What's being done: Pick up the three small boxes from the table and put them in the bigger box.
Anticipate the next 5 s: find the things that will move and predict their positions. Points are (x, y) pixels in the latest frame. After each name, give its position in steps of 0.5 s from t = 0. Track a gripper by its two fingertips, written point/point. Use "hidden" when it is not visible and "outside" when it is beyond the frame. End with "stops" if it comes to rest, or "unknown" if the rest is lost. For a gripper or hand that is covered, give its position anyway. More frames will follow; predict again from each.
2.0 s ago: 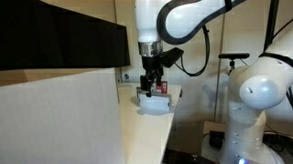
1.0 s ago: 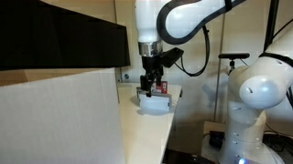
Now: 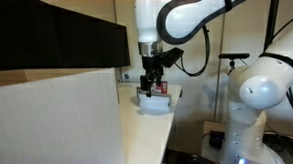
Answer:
gripper: (159, 86)/(149, 96) (159, 86)/(149, 96) (159, 86)/(149, 96) (159, 86)/(149, 96) (159, 86)/(149, 96) (159, 86)/(149, 96) (159, 86)/(149, 96) (158, 86)/(149, 96) (154, 66)/(147, 73) (147, 56)/(142, 61) (147, 53)/(143, 56)

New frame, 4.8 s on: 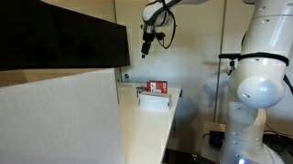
gripper: (147, 55)/(143, 58) (146, 53)/(143, 56) (146, 53)/(143, 56) (147, 55)/(144, 59) (153, 64)/(151, 66) (156, 67)/(154, 70) (155, 67)/(151, 70) (156, 69)/(152, 72) (161, 76)/(157, 80) (162, 90)/(157, 95) (158, 90)/(156, 93)

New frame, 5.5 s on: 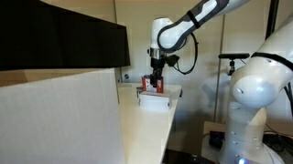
red printed box: (153, 86) (152, 80) (152, 70) (136, 56) (117, 43) (92, 28) (61, 18) (24, 17) (9, 34) (12, 67) (11, 80)
gripper: (157, 85)/(155, 88) (157, 79)/(155, 82) (158, 69)/(157, 72) (144, 54)/(144, 56) (125, 45)/(124, 46) (102, 29)/(101, 30) (74, 18)/(75, 17) (28, 4)/(26, 1) outside outside outside

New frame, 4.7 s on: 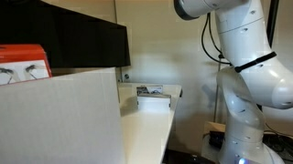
red printed box: (14, 82) (9, 78) stops
gripper: outside outside outside (71, 3)/outside (112, 23)/(106, 22) (125, 40)/(120, 42) (125, 44)/(121, 46) (133, 56)/(129, 61) (144, 62)/(139, 68) (155, 68)/(150, 75) (161, 77)/(158, 83)

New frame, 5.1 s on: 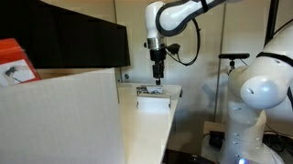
small white box: (154, 103) (154, 103) (154, 103) (154, 103) (154, 103) (154, 103) (154, 102) (155, 102) (157, 100) (158, 94) (156, 86)
gripper: (162, 78)/(158, 84) (161, 82)/(158, 89) (160, 87)/(158, 95) (160, 87)/(158, 95) (160, 92)/(157, 100) (158, 96)/(155, 104) (161, 102)/(159, 108) (161, 102)/(160, 107) (163, 100)/(162, 105) (165, 94)/(165, 100) (163, 88)/(166, 93)

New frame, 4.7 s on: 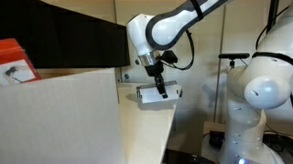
red printed box: (9, 79) (9, 79) (9, 79) (9, 79) (9, 79) (9, 79) (9, 79) (9, 79) (13, 83) (23, 102) (23, 102)
small white box: (159, 92) (154, 83) (150, 74) (135, 61) (116, 52) (91, 39) (56, 33) (27, 28) (13, 36) (11, 93) (11, 93)
gripper: (165, 92)/(165, 97) (162, 85)/(166, 90) (154, 73)/(160, 76) (142, 61)/(147, 63) (124, 54)/(130, 57) (103, 43)/(107, 45) (75, 41)/(79, 43) (45, 40)/(48, 42) (10, 42)/(10, 44) outside (19, 29)/(12, 30)

